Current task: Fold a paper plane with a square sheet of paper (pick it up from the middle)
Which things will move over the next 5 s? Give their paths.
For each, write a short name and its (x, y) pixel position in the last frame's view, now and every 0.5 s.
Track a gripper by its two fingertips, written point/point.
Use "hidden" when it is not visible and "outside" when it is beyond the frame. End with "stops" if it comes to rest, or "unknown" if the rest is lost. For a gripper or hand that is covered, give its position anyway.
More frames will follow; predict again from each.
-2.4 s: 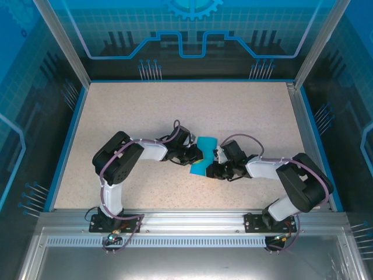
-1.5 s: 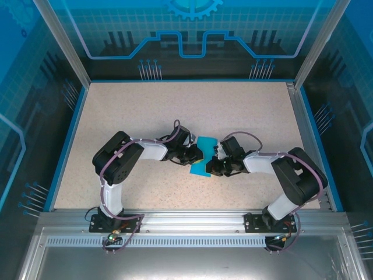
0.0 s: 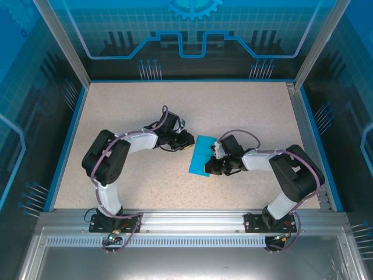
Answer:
robot's left gripper: (192, 145)/(194, 144) (201, 157)/(204, 156) (200, 158)/(202, 157) (200, 158)/(201, 157) (200, 158)/(201, 157) (200, 158)/(201, 157) (200, 158)/(201, 157) (199, 158)/(201, 157) (199, 158)/(200, 157) (198, 158)/(200, 157) (182, 148)/(186, 146)
robot's right gripper: (206, 171)/(206, 171) (205, 171)/(205, 171) (204, 168)/(204, 168) (202, 166)/(202, 166) (206, 173)/(207, 173) (213, 175)/(217, 176) (210, 163)/(216, 166) (208, 161)/(213, 164) (206, 159)/(210, 162) (205, 159)/(208, 161) (209, 150)/(209, 150)

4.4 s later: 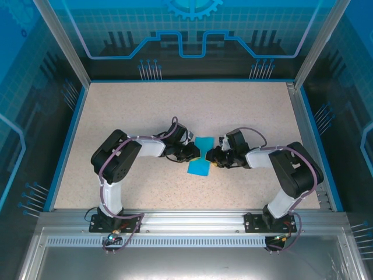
turquoise sheet of paper: (201, 156) (203, 150) (226, 152) (206, 159) (206, 158) (205, 157) (203, 157) (201, 157) stops
robot's left gripper: (198, 158)/(200, 157) (187, 152)/(191, 150) (158, 147)/(165, 143) (142, 151)/(151, 145) (169, 149)/(176, 145) (197, 148)/(202, 146) (194, 148)/(199, 146) (192, 149)/(197, 147) (192, 149)/(197, 147) (193, 149)/(198, 147) (192, 147)/(200, 145)
robot's right gripper: (205, 158)/(208, 161) (207, 155)/(208, 155) (225, 145)/(226, 145) (194, 163)/(200, 161) (201, 159)/(203, 159) (201, 169)/(202, 169) (196, 166)/(198, 167) (209, 155)/(215, 158) (206, 161)/(211, 164) (205, 154)/(209, 156) (206, 156)/(207, 156)

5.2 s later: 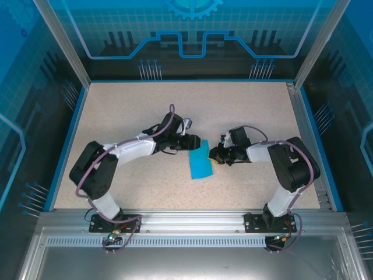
robot's left gripper: (191, 145)/(200, 145) (202, 170)/(211, 179) (204, 169)/(212, 179) (206, 171)/(208, 174) (204, 169)/(205, 169) (198, 165)/(199, 166) (198, 165)/(198, 166) (195, 166)/(195, 166) (192, 164)/(192, 164) (189, 164)/(190, 164) (189, 163)/(189, 164)
robot's right gripper: (208, 157)/(209, 158) (207, 156)/(208, 157) (207, 156)/(208, 157) (207, 155)/(208, 156) (206, 155)/(209, 158) (209, 149)/(212, 151) (200, 146)/(201, 147) (199, 150)/(201, 150) stops

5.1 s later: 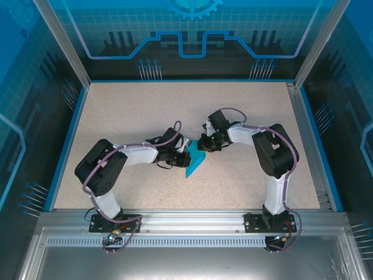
robot's right gripper: (198, 150)/(200, 150) (198, 150)/(200, 150) (199, 150)/(200, 150) (199, 150)/(200, 150) (199, 150)/(200, 150) (199, 150)/(200, 150) (199, 150)/(200, 150) (199, 150)/(200, 150) (199, 150)/(200, 150) (203, 147)/(206, 148) (192, 170)/(193, 170)

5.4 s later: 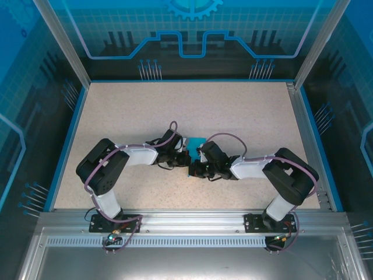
robot's right gripper: (189, 172)/(189, 172) (188, 173)/(189, 173) (188, 173)/(189, 174) (192, 169)/(193, 170) (194, 165)/(195, 165) (195, 167)/(196, 167) (197, 161)/(198, 162) (199, 162)/(200, 162) (203, 155)/(204, 156) (203, 158)/(204, 158) (205, 153)/(206, 154)

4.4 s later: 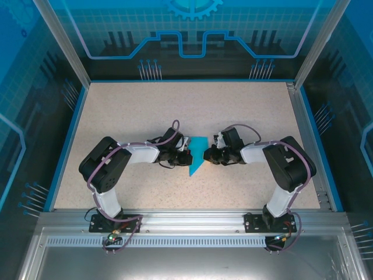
robot's left gripper: (191, 163)/(191, 163) (191, 163)/(191, 163) (191, 163)/(191, 163) (191, 163)/(191, 163) (188, 163)/(192, 163) (192, 156)/(195, 156) (198, 166)/(200, 165) (196, 170)/(197, 170) (188, 177)/(190, 177) (193, 167)/(195, 166) (193, 167)/(193, 167)

